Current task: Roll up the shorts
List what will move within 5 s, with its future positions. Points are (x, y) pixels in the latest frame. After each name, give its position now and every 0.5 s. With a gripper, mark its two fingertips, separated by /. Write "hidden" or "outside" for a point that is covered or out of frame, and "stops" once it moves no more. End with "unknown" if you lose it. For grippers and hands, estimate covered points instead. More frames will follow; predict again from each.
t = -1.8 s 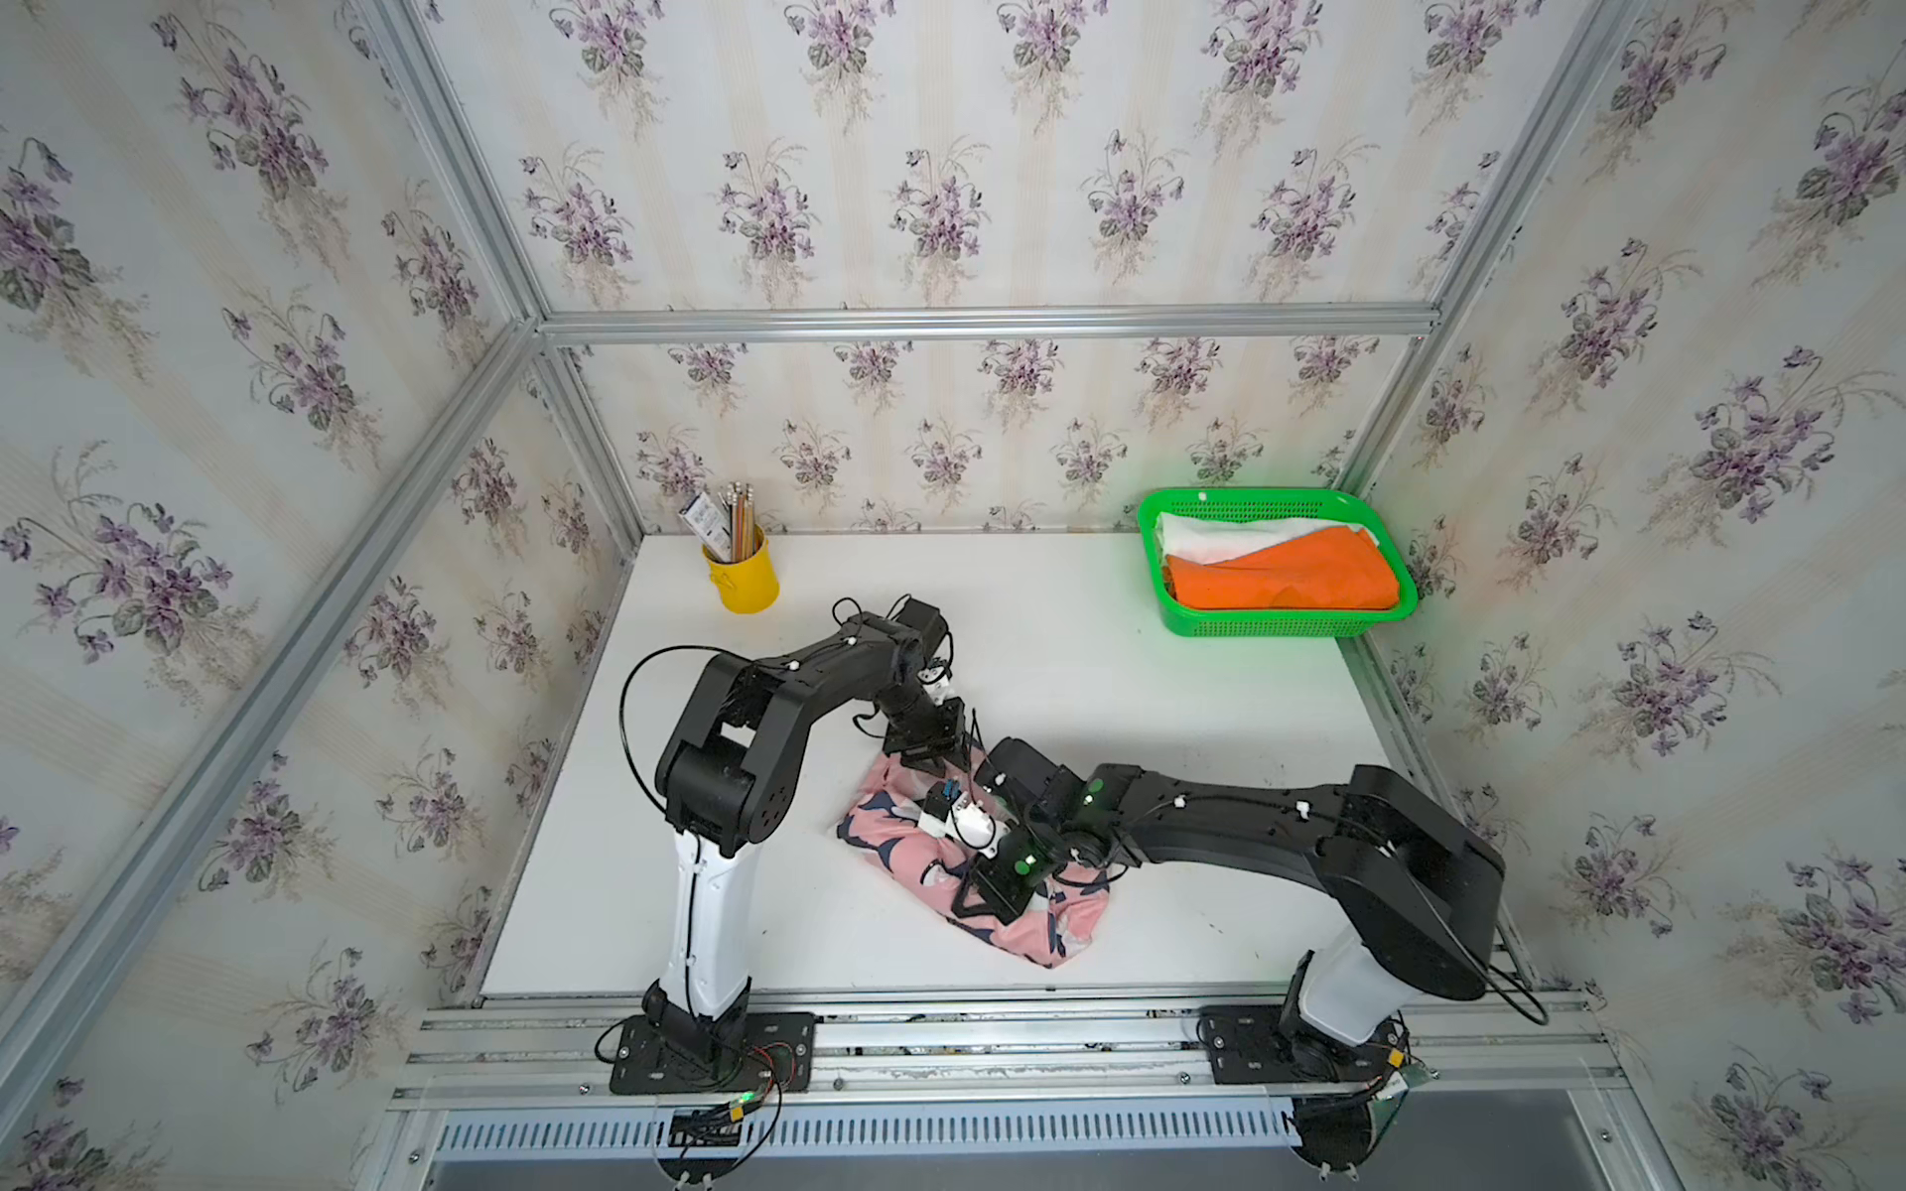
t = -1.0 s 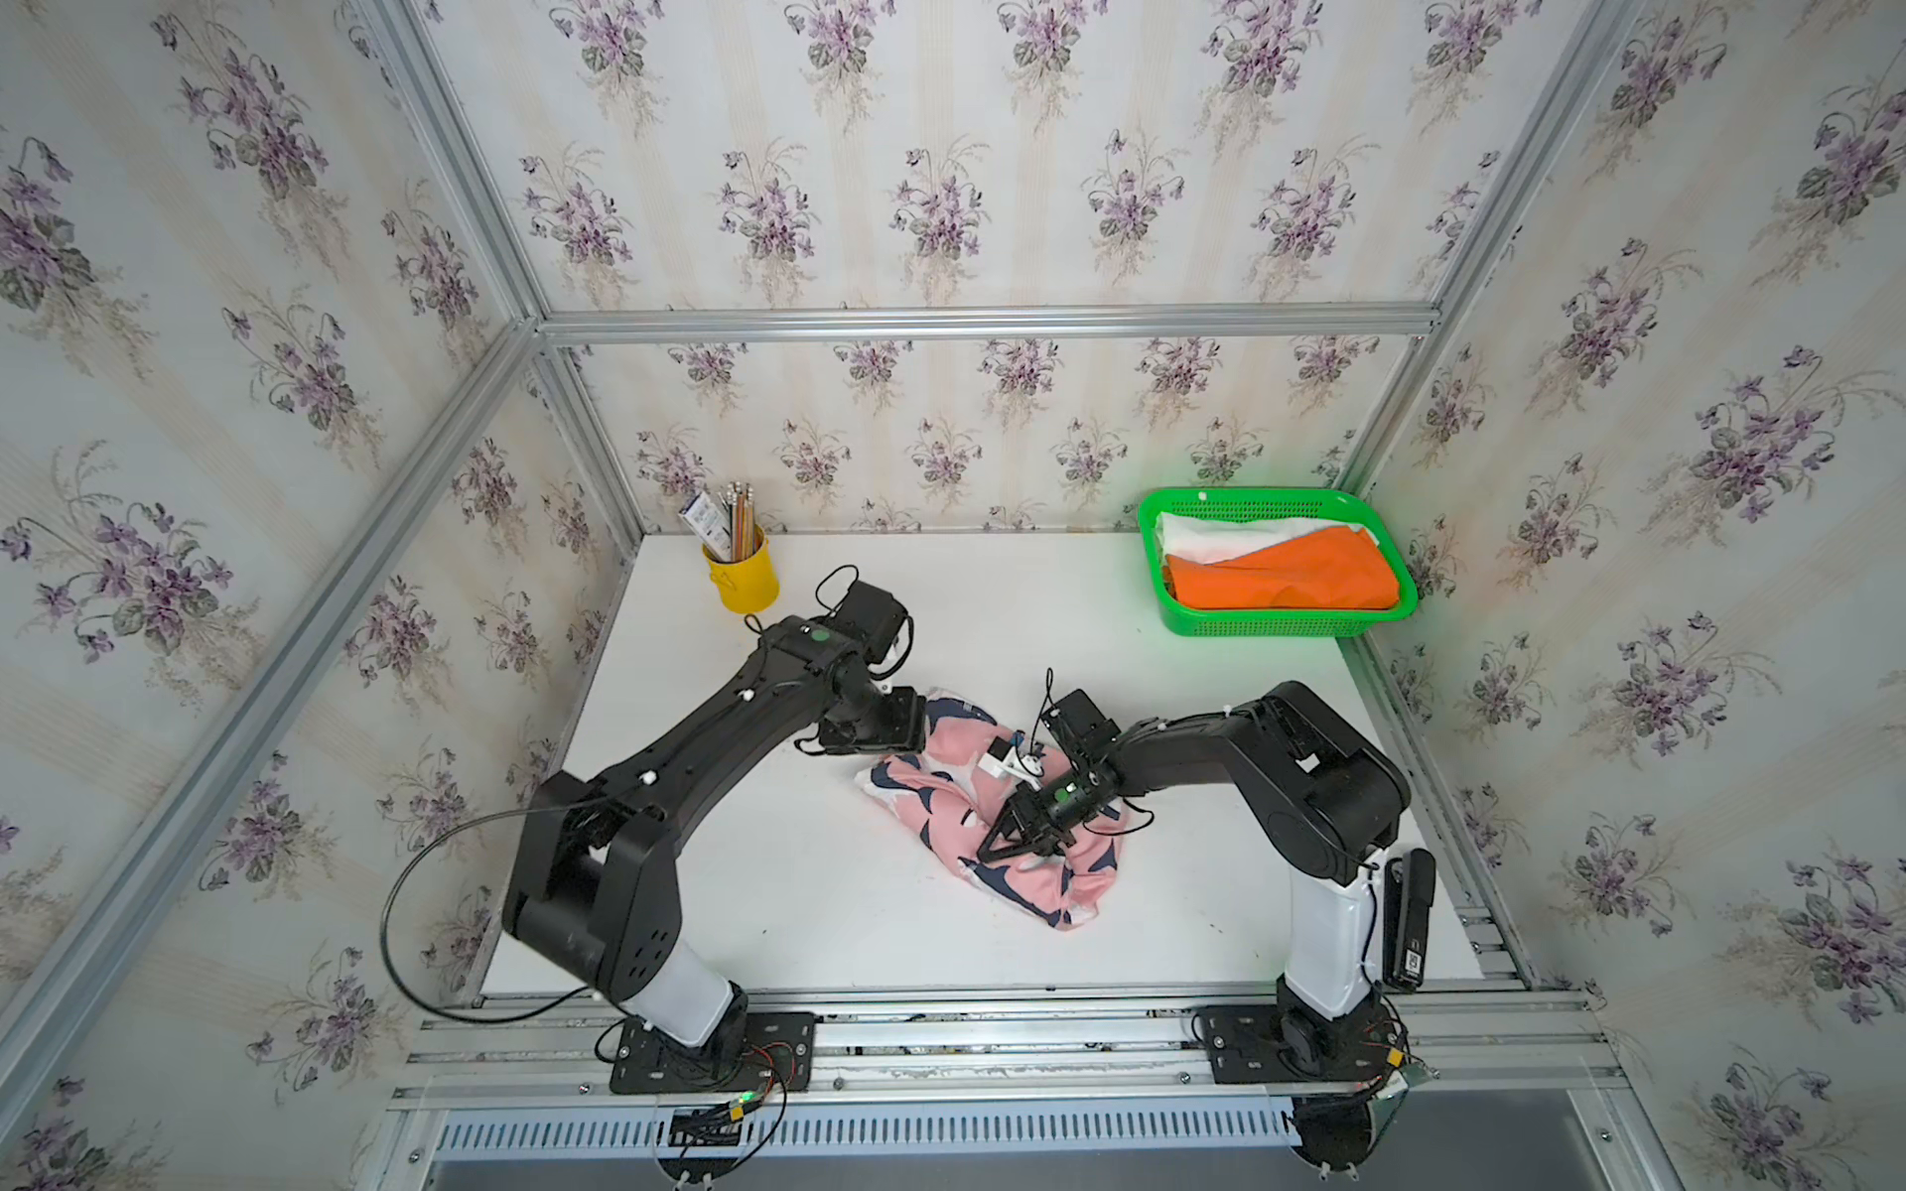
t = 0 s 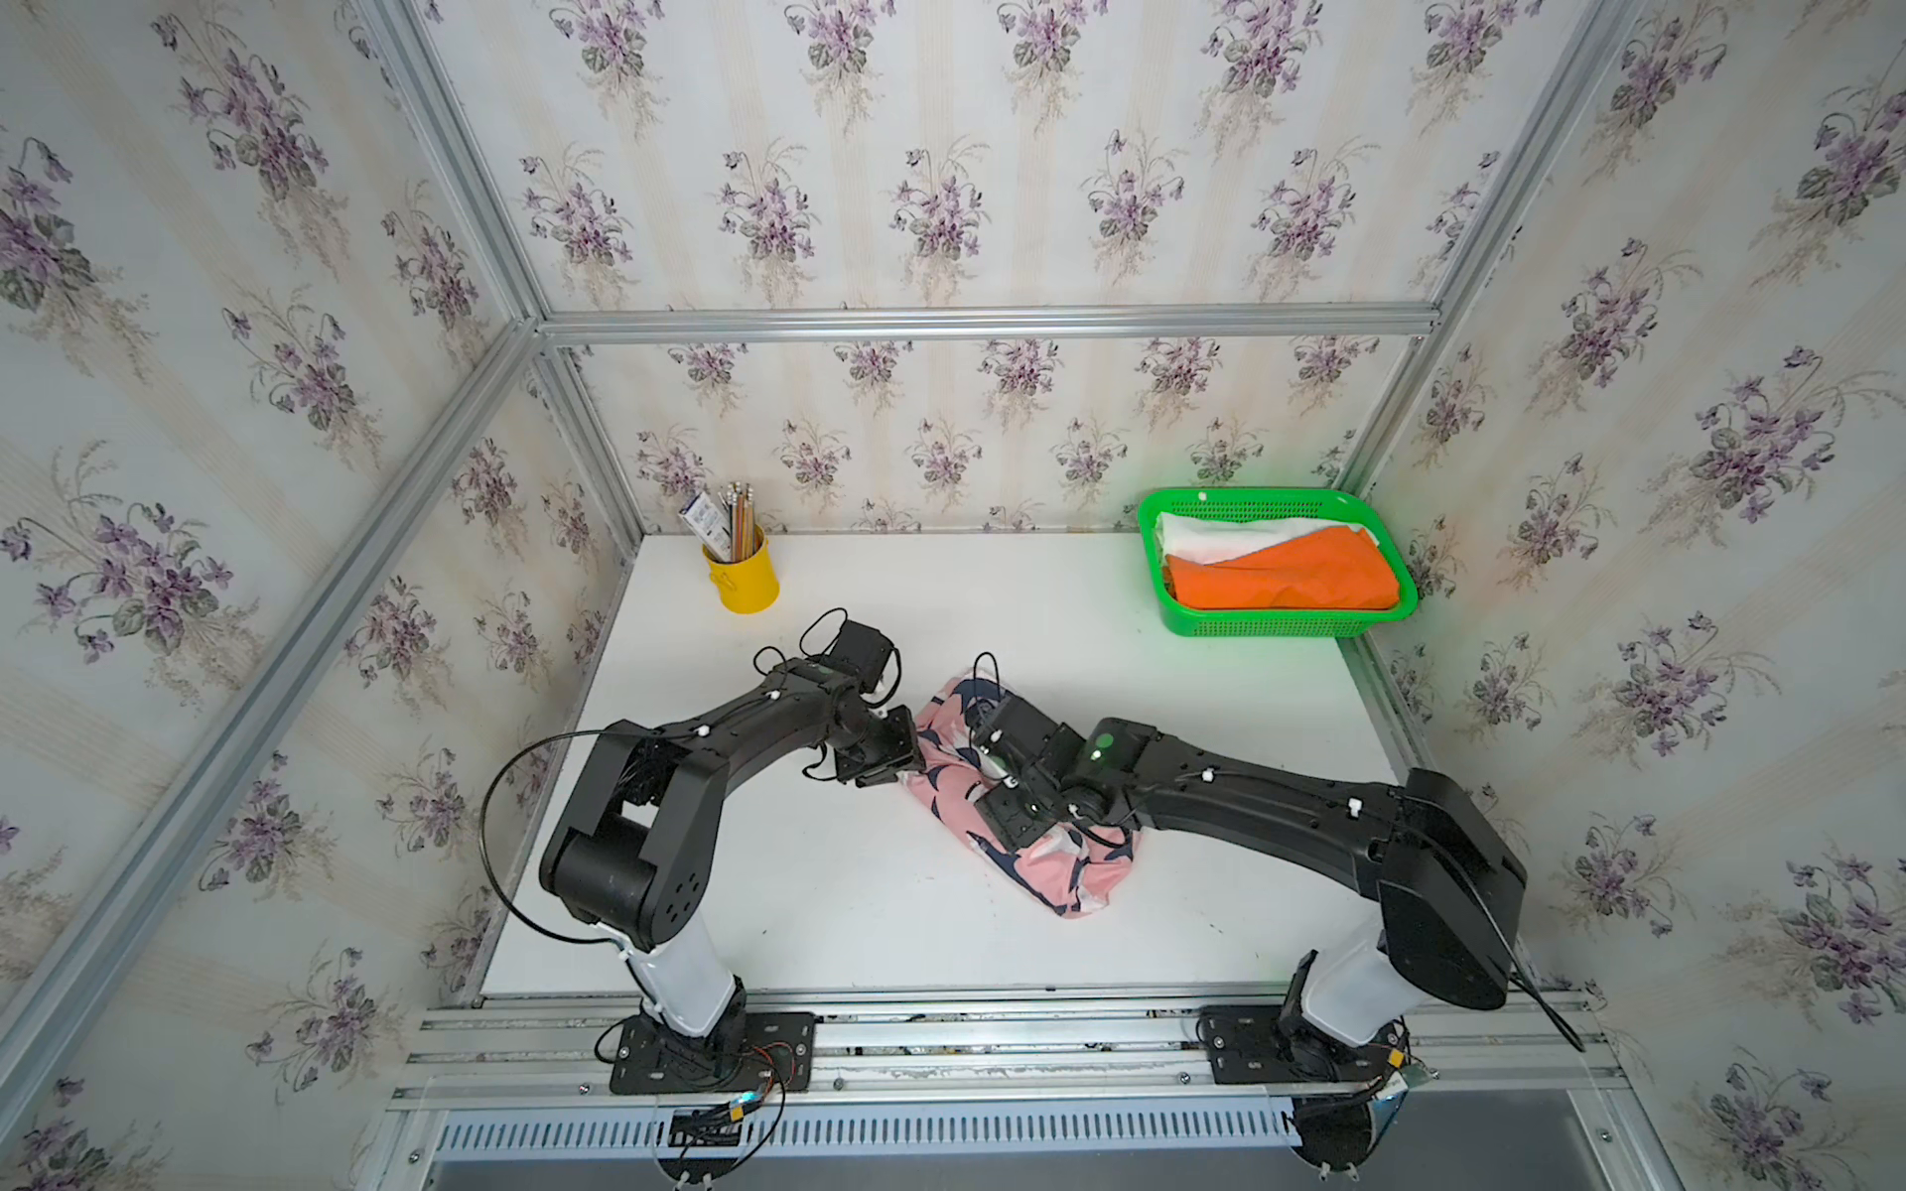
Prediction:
pink shorts with navy pattern: (1019, 798) (1005, 812) (991, 825) (992, 813) (991, 797) (989, 792) (982, 821) (1004, 829) (1031, 826) (1046, 803) (1018, 801)
robot's left gripper: (899, 776)/(925, 766) (898, 778)/(925, 768) (858, 750)/(893, 736) (868, 755)/(909, 744) (903, 758)/(931, 754) (905, 761)/(933, 757) (891, 734)/(927, 729) (886, 725)/(929, 722) (927, 768)/(965, 768) stops
robot's right gripper: (991, 818)/(1035, 781) (993, 863)/(1024, 814) (963, 879)/(974, 866) (972, 857)/(991, 854) (989, 807)/(1025, 788) (968, 850)/(1002, 789) (987, 860)/(994, 845) (997, 858)/(1007, 854) (1023, 824)/(1065, 808) (1010, 857)/(1047, 804) (1044, 829)/(1052, 814)

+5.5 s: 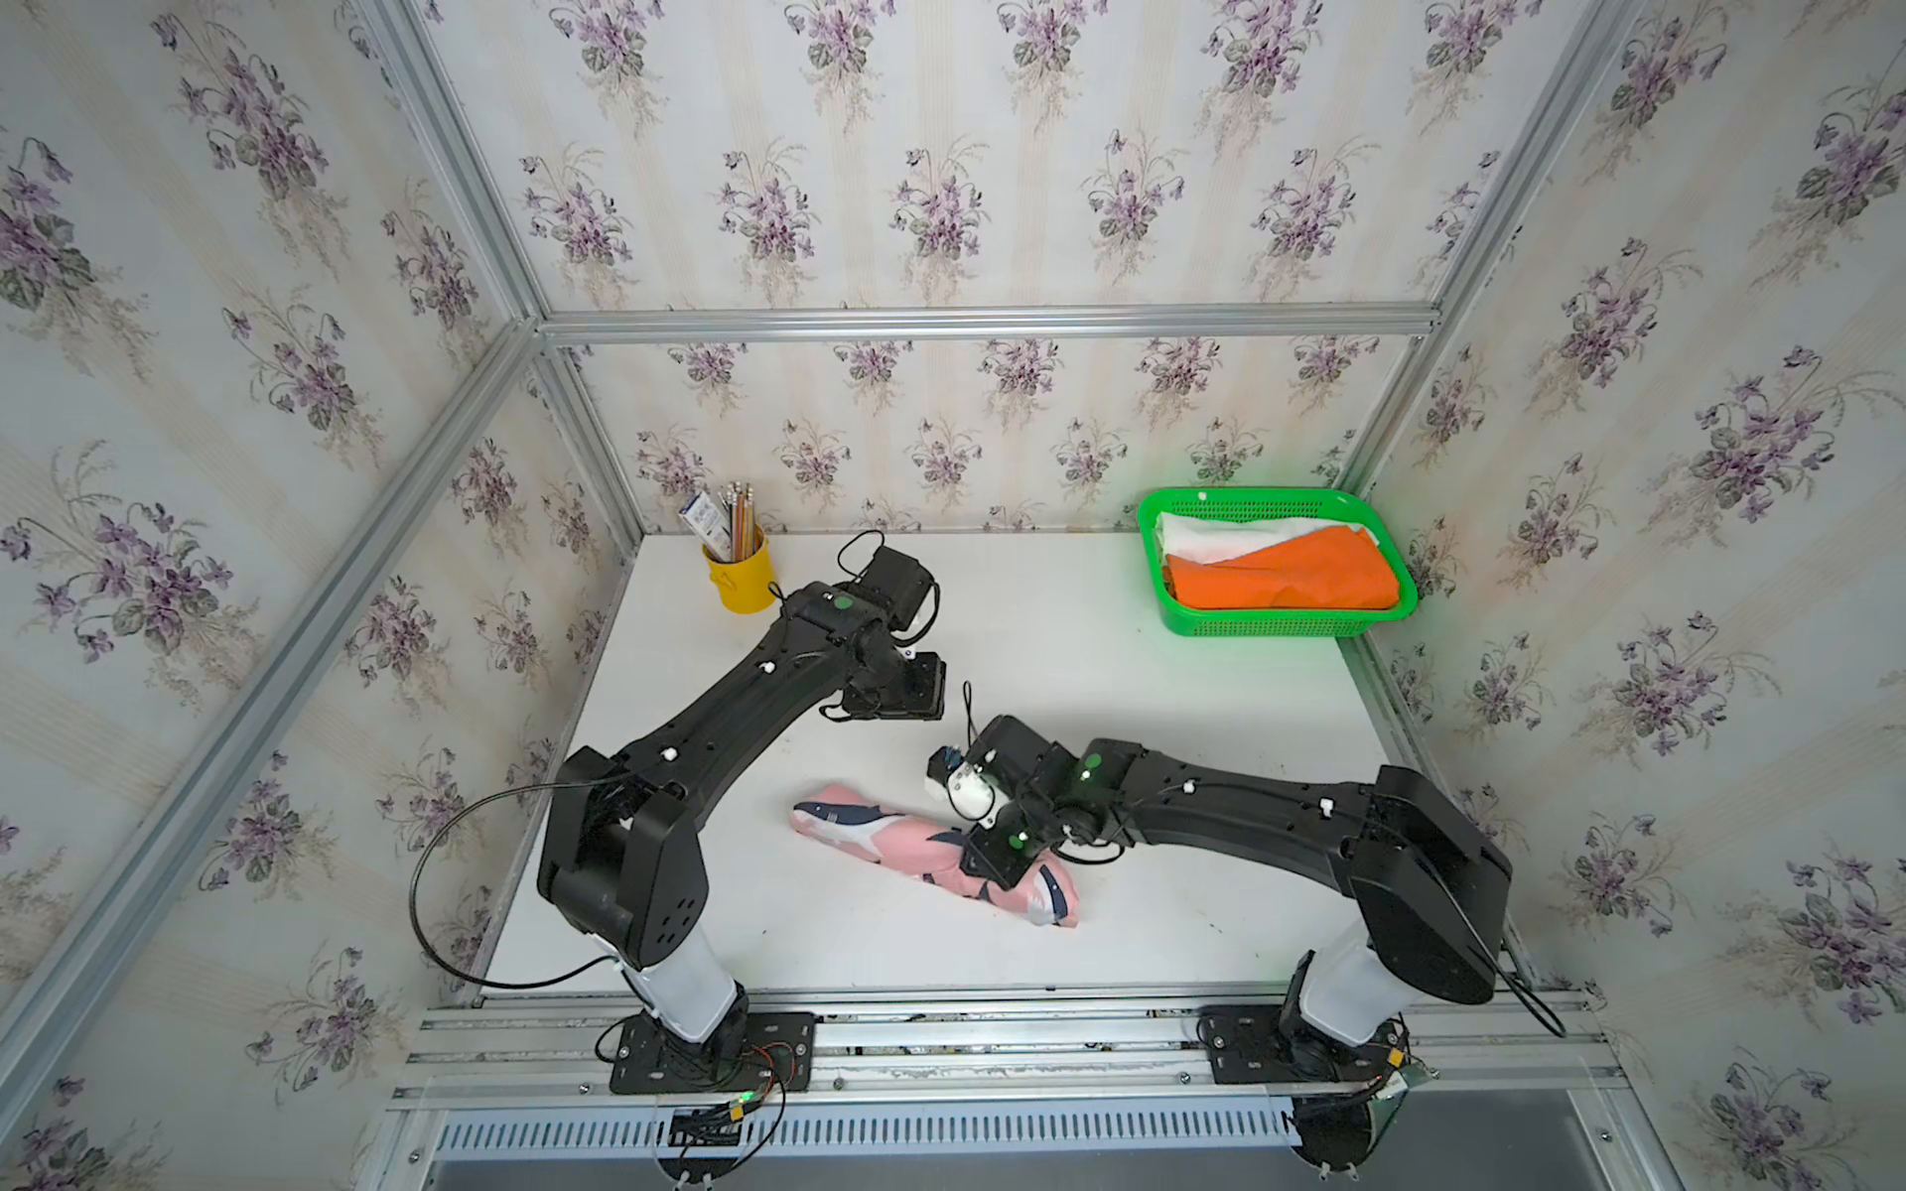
pink shorts with navy pattern: (941, 855) (950, 837) (950, 852) (944, 840) (944, 840) (1035, 689) (1126, 539) (1200, 534) (1260, 530) stops
robot's left gripper: (896, 710)/(942, 709) (882, 765)/(927, 765) (857, 812)/(900, 809) (820, 748)/(868, 741) (767, 764)/(819, 750) (774, 765)/(826, 751) (793, 751)/(842, 736) (800, 758)/(848, 743) (800, 760)/(849, 744) (745, 760)/(814, 741) (657, 729)/(733, 718)
robot's right gripper: (965, 867)/(972, 858) (978, 843)/(994, 839) (1029, 882)/(1052, 872) (947, 835)/(991, 793) (920, 861)/(957, 814) (941, 788)/(955, 782) (1114, 526)/(1122, 539) (1253, 487)/(1252, 505) (1270, 514)/(1262, 552) (1335, 529)/(1334, 586) (1286, 663)/(1338, 696)

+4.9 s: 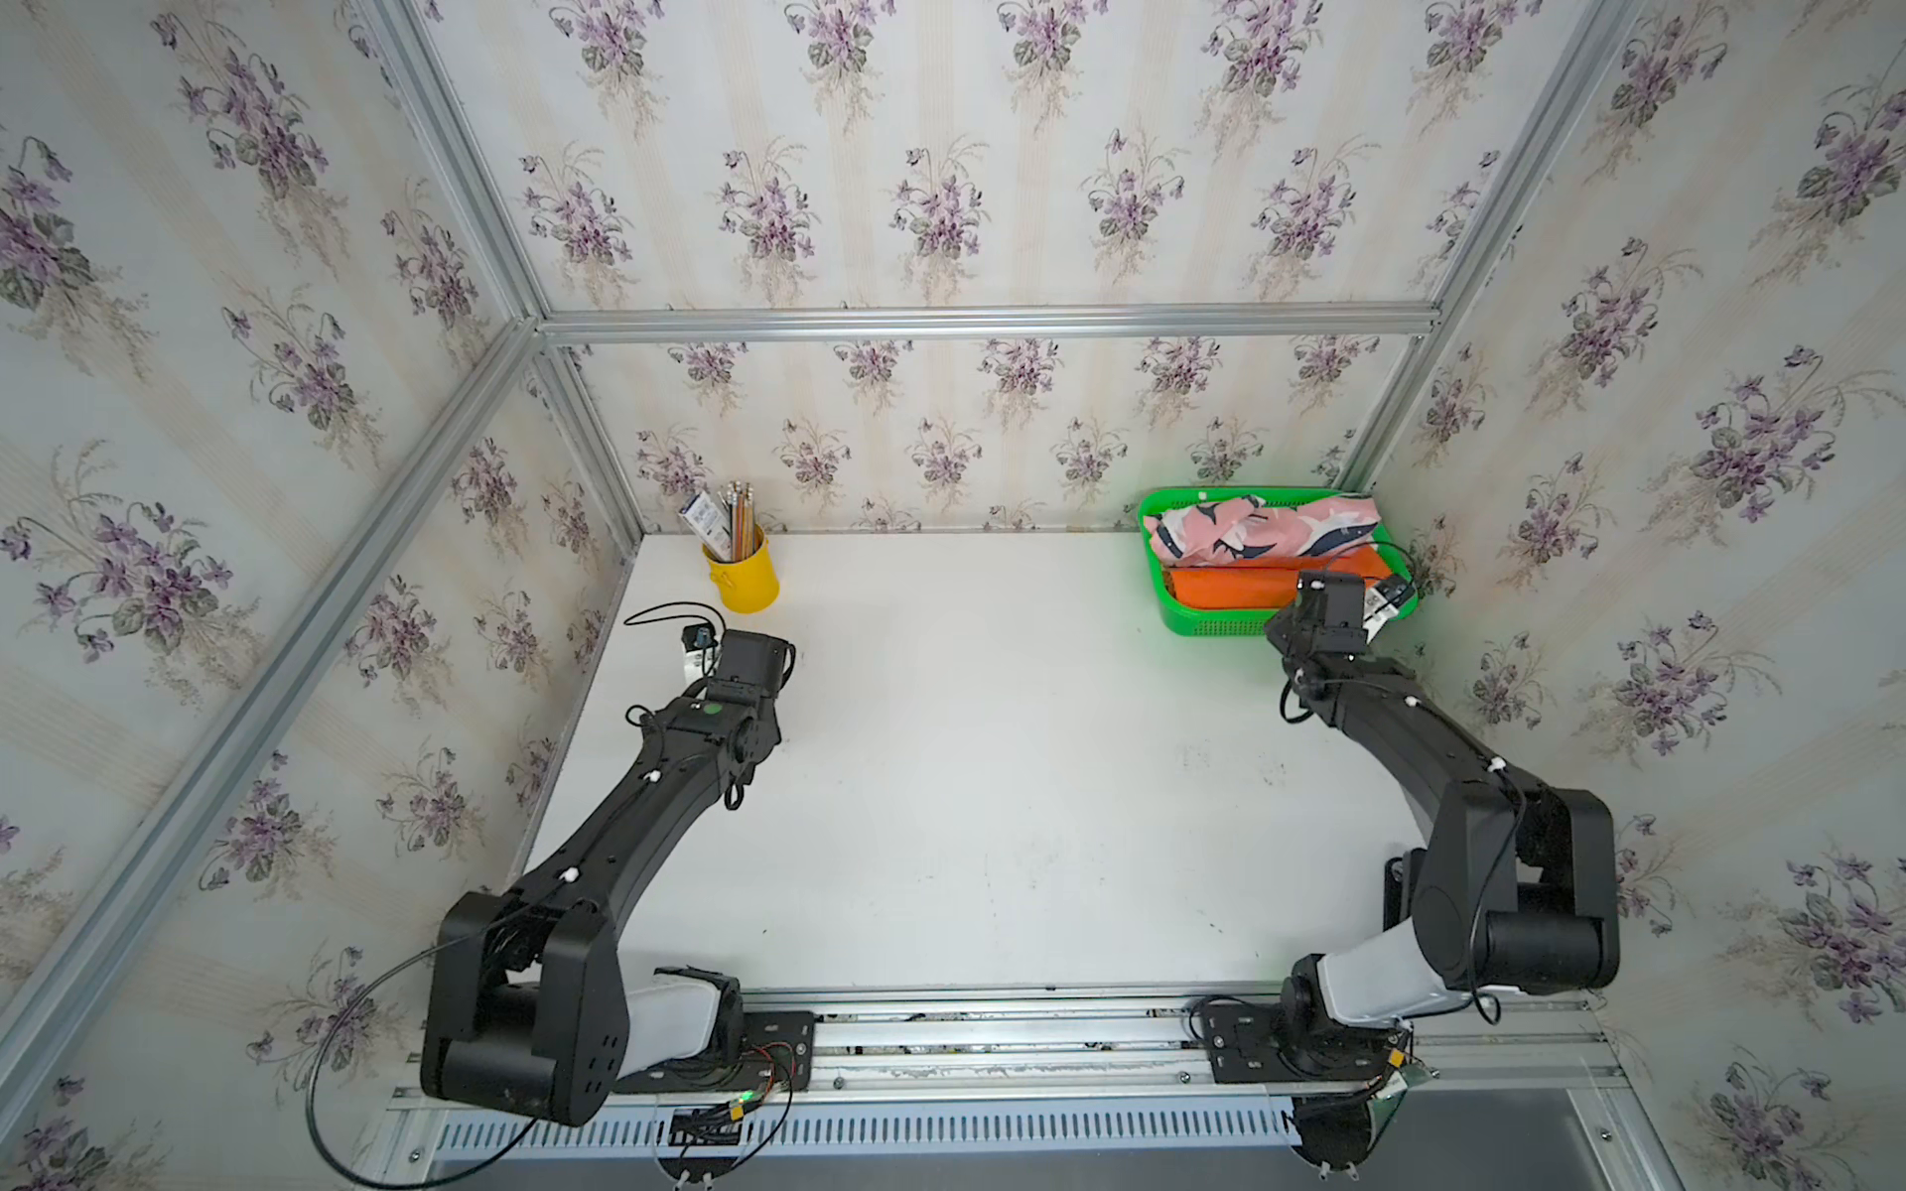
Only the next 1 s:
robot's left gripper: (658, 736)/(737, 718) (682, 713)/(755, 704) (723, 694)/(794, 696)
robot's right gripper: (1301, 617)/(1345, 659) (1236, 691)/(1293, 705) (1204, 680)/(1274, 683)

